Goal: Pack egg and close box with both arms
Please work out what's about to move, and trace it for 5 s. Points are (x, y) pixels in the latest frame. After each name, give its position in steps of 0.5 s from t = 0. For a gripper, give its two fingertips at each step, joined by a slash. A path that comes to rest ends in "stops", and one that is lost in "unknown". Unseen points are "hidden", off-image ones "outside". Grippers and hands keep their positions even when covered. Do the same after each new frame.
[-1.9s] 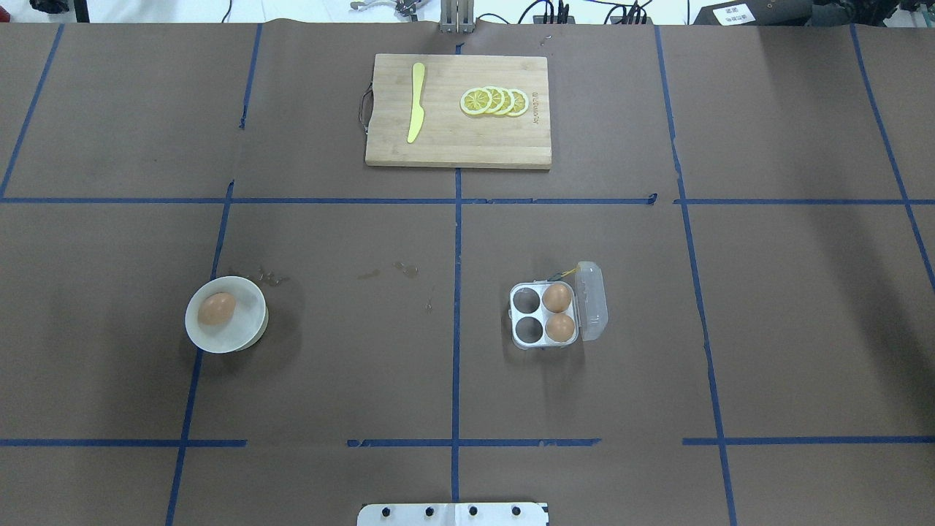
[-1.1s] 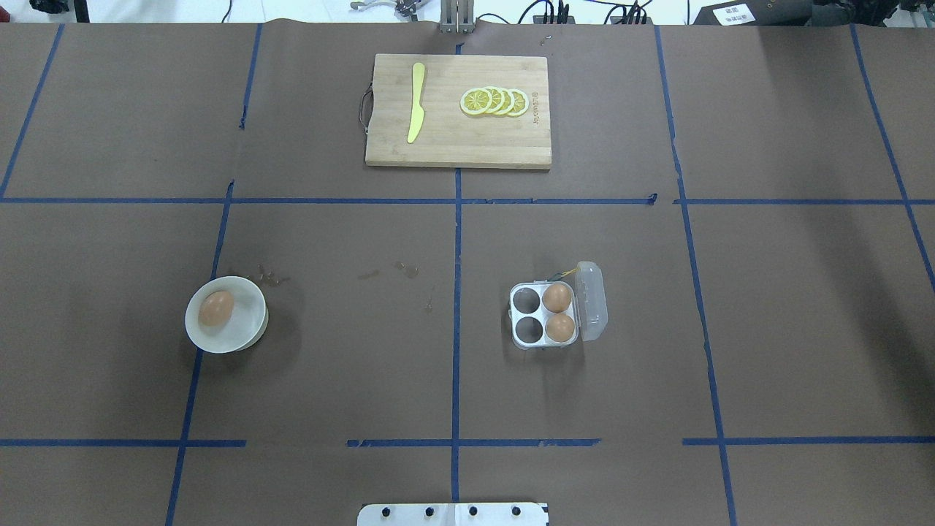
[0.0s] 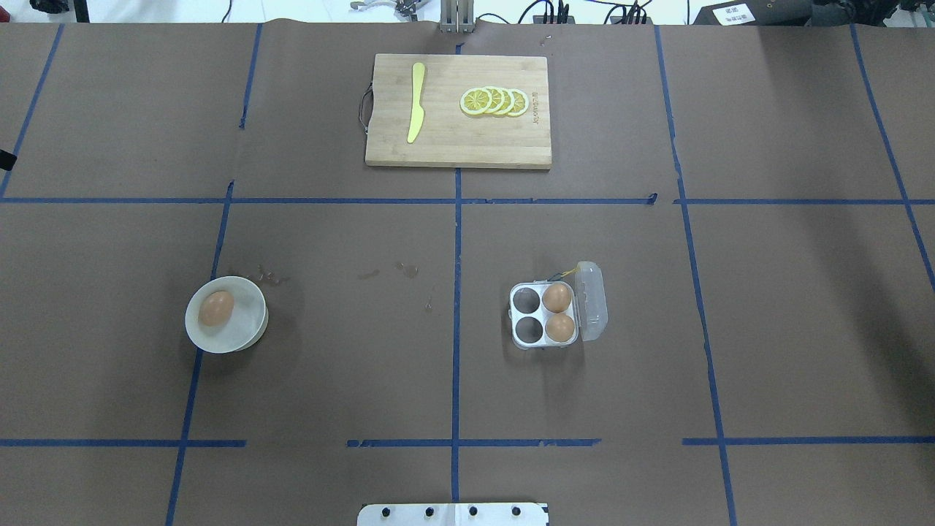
robot's left gripper: outside/(12, 165) (72, 172)/(123, 195) (166, 221)/(211, 251) (176, 268)/(217, 296) (192, 307)/(231, 332) (197, 309)/(232, 332) (196, 304)/(231, 327) (198, 307)/(230, 329) (202, 309)/(233, 330) stops
robot's right gripper: outside outside (927, 205)/outside (924, 212)/outside (922, 214)/outside stops

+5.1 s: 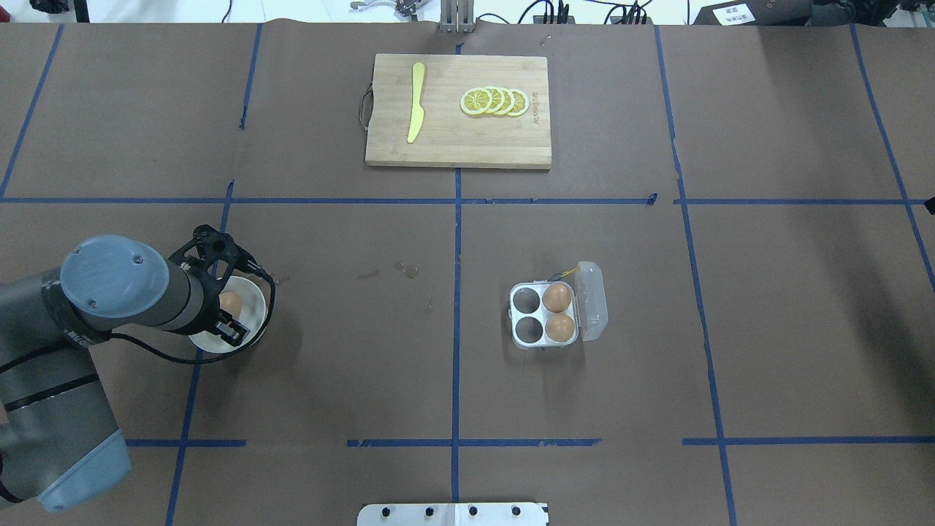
brown egg: (225, 307) (221, 306) (227, 307) (229, 303) (217, 267) (293, 264) (384, 268) (476, 271) (515, 283) (543, 298) (539, 308)
robot's left gripper: (206, 307)/(237, 329) (204, 306)/(237, 329) (208, 307)/(236, 326) (210, 299)/(232, 314) (201, 261)/(226, 275) (272, 234)/(297, 249) (378, 237)/(400, 255) (464, 267)/(484, 287) (516, 283)/(536, 304) (523, 298)/(542, 319) (522, 306)/(541, 327)

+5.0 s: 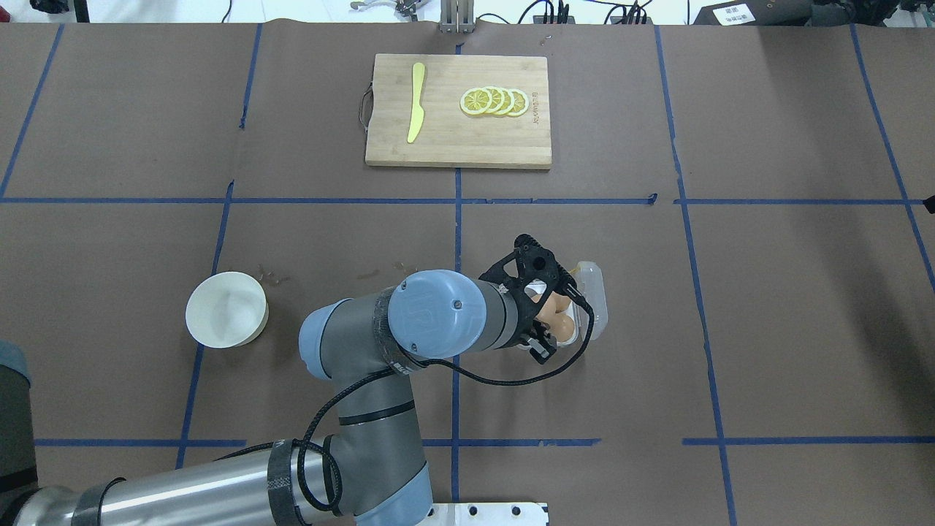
brown egg: (539, 308) (536, 312) (530, 327) stops
robot's left gripper: (522, 306)/(541, 327) (521, 305)/(541, 327) (509, 294)/(548, 338) (474, 268)/(514, 310) (357, 194)/(401, 229) (229, 154)/(276, 182) (165, 144)/(213, 172) (165, 145)/(212, 173) (164, 142)/(211, 170) (92, 119)/(143, 148) outside
robot's right gripper: (925, 218)/outside (925, 219)/outside (925, 219)/outside (917, 213)/outside (811, 214)/(859, 216) (690, 261)/(715, 265) (625, 295)/(625, 295) (576, 286)/(576, 286) (546, 274)/(546, 274) (614, 221)/(632, 226) (748, 185)/(796, 191)

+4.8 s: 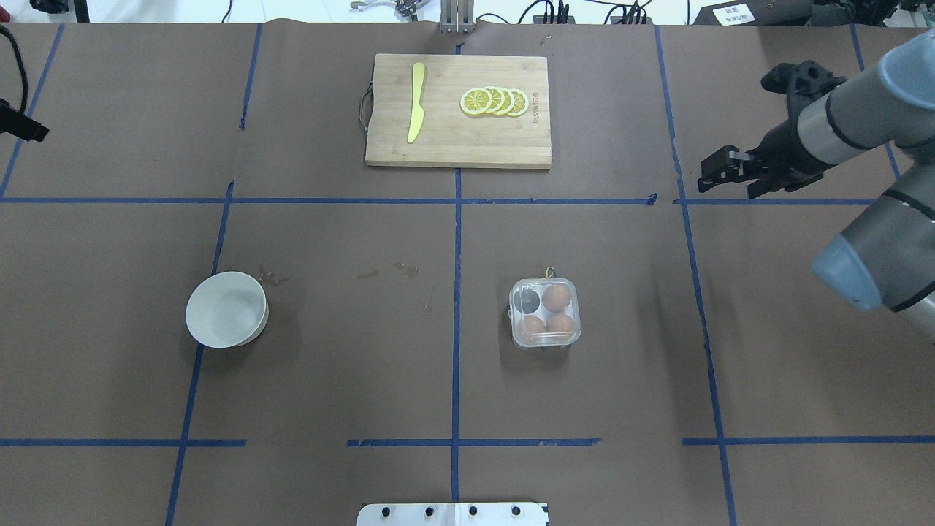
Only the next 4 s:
robot's left gripper: outside/(40, 136) outside outside outside outside outside outside outside outside
robot's right gripper: (698, 196)/(741, 203) (849, 188)/(899, 190) (921, 198)/outside outside outside outside outside (933, 207)/outside (925, 211)/outside

